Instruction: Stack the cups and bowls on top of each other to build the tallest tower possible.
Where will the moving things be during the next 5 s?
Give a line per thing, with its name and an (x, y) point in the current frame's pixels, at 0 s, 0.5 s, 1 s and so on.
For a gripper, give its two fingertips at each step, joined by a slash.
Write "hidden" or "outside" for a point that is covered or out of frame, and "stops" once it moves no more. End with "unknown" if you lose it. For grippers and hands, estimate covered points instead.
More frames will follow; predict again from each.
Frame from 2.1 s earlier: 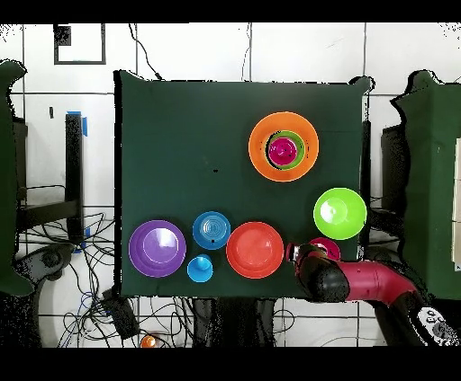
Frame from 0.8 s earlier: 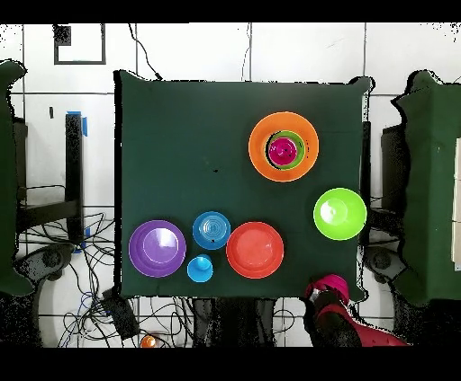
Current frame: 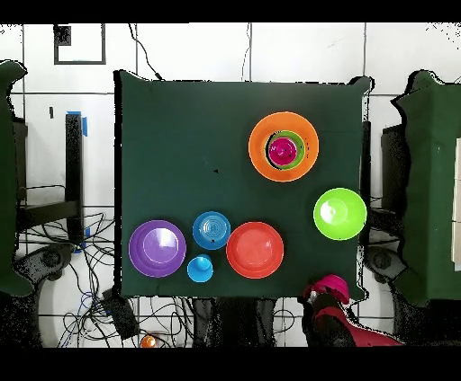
small pink bowl: (331, 291) (333, 293) (343, 285) (349, 275) (347, 270) (348, 268) (348, 268) (344, 274) (338, 276) (334, 277) (333, 282)
gripper: (311, 279)/(322, 283) (311, 283)/(320, 286) (326, 287)/(326, 287) (331, 286)/(345, 291) (336, 276)/(349, 281) (334, 275)/(348, 280) (329, 273)/(342, 279) (316, 273)/(328, 279) (318, 278)/(318, 278) (314, 276)/(314, 276) (314, 275)/(318, 276)

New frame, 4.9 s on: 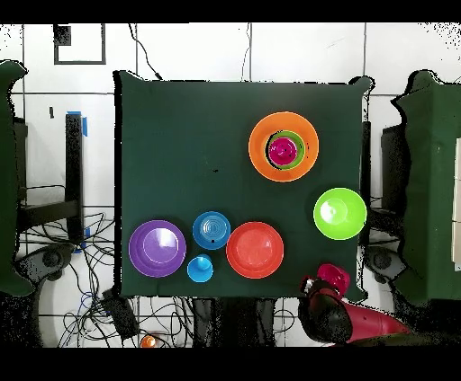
small pink bowl: (333, 280) (333, 286) (334, 289) (333, 287) (333, 283) (332, 283) (333, 287) (335, 291) (346, 297) hidden hidden
gripper: (315, 276)/(315, 276) (311, 273)/(323, 277) (313, 272)/(325, 277) (314, 272)/(325, 277) (319, 274)/(319, 274) (319, 275)/(319, 275) (313, 272)/(325, 277) (316, 273)/(328, 278) (331, 280)/(342, 288) (353, 292)/(357, 295) (365, 293)/(365, 293)

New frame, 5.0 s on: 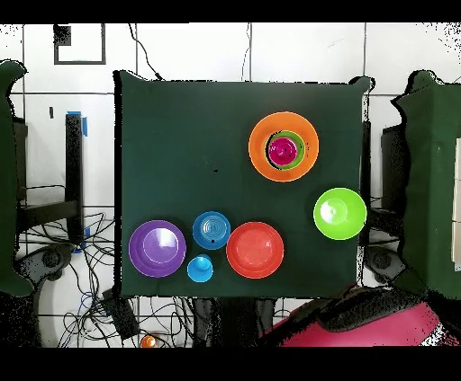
small pink bowl: hidden (380, 304) (358, 317) (359, 309) (371, 276) (380, 249) (392, 241) (413, 230) (415, 209) (381, 184) (356, 167)
gripper: (365, 293)/(365, 293) (362, 293)/(362, 293) (342, 303)/(342, 303) (342, 293)/(342, 293) (357, 259)/(357, 259) (364, 236)/(364, 236) (369, 230)/(369, 230) (391, 221)/(391, 221) (394, 199)/(394, 199) (359, 177)/(359, 177) (340, 164)/(340, 164)

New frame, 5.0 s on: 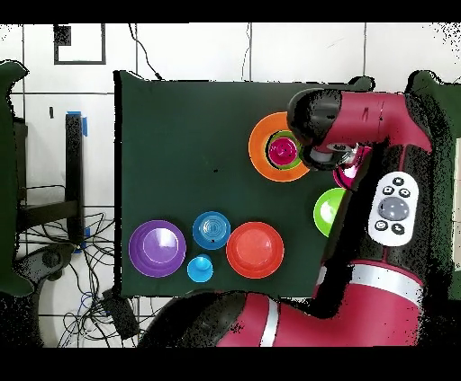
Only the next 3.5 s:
small pink bowl: (356, 167) (344, 169) (321, 169) (306, 166) (303, 160) (308, 157) (311, 146) (303, 133)
gripper: (340, 164)/(340, 164) (328, 166)/(328, 166) (303, 164)/(303, 164) (287, 165)/(287, 165) (286, 162)/(286, 162) (293, 160)/(293, 160) (298, 145)/(298, 145) (292, 125)/(292, 125)

